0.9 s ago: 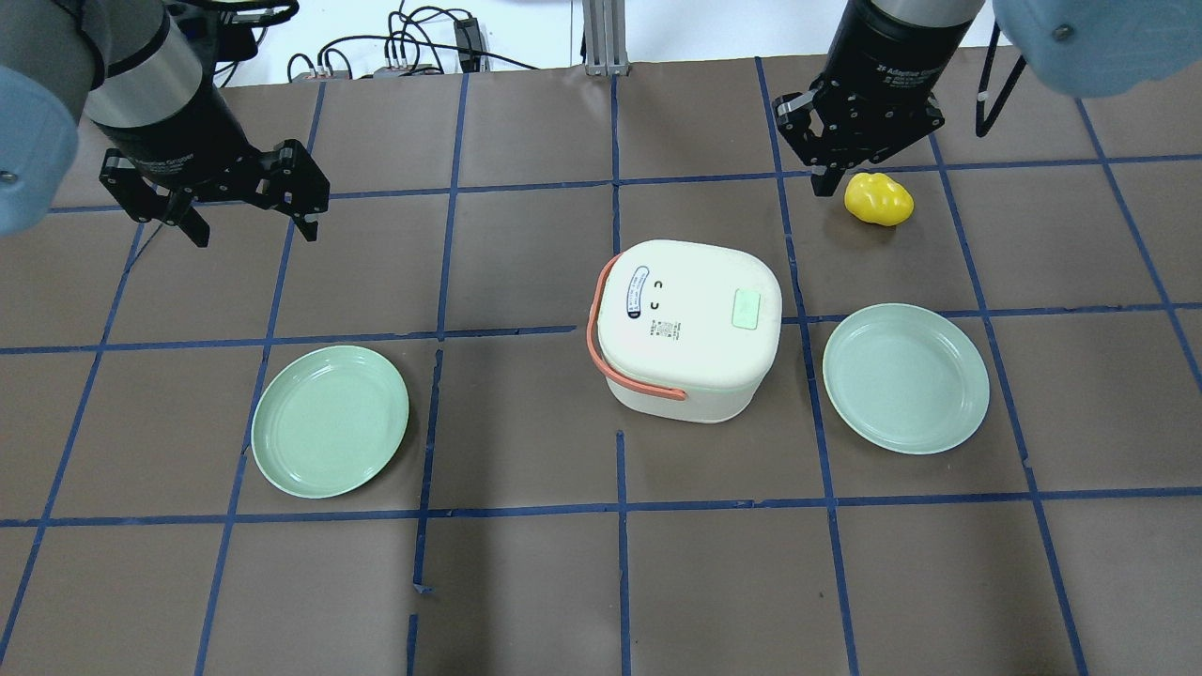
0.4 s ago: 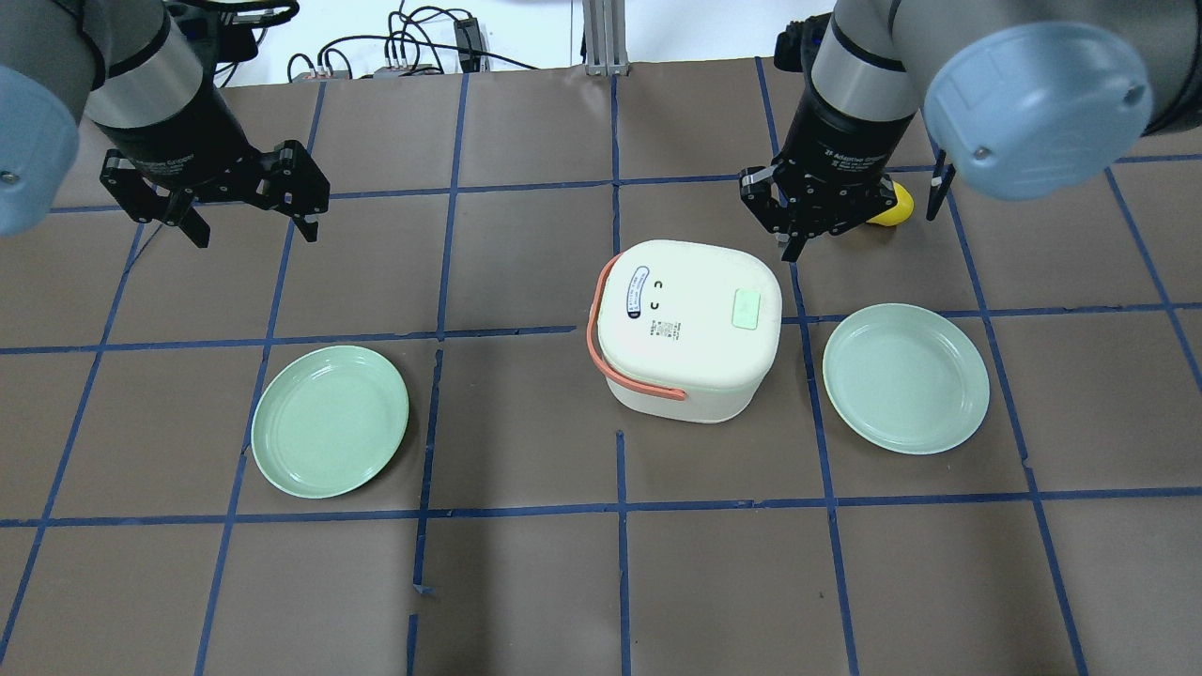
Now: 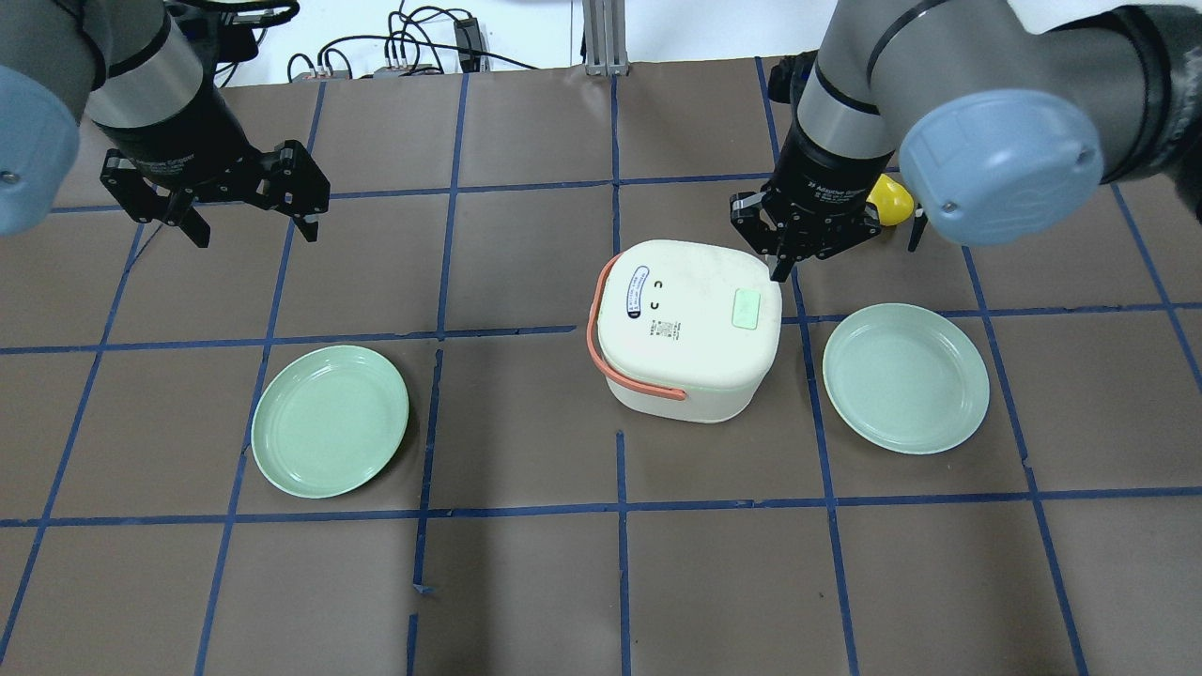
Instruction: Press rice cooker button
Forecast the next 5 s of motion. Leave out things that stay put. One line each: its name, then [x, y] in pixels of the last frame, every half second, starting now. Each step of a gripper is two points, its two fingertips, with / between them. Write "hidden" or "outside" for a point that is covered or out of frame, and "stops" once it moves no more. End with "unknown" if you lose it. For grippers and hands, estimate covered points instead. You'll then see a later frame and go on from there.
white rice cooker lid: [689, 314] [689, 314] [689, 314] [689, 314] [689, 314] [689, 313] [691, 307] [664, 277] [636, 256] [614, 250] [614, 250]
robot's right gripper: [770, 277]/[770, 277] [750, 295]/[751, 295] [745, 293]/[746, 293] [750, 300]/[751, 300] [751, 303]/[751, 303] [750, 304]/[751, 304] [751, 285]/[754, 285] [782, 197]/[811, 197] [830, 161]/[912, 156] [830, 175]/[933, 168] [837, 170]/[940, 164]

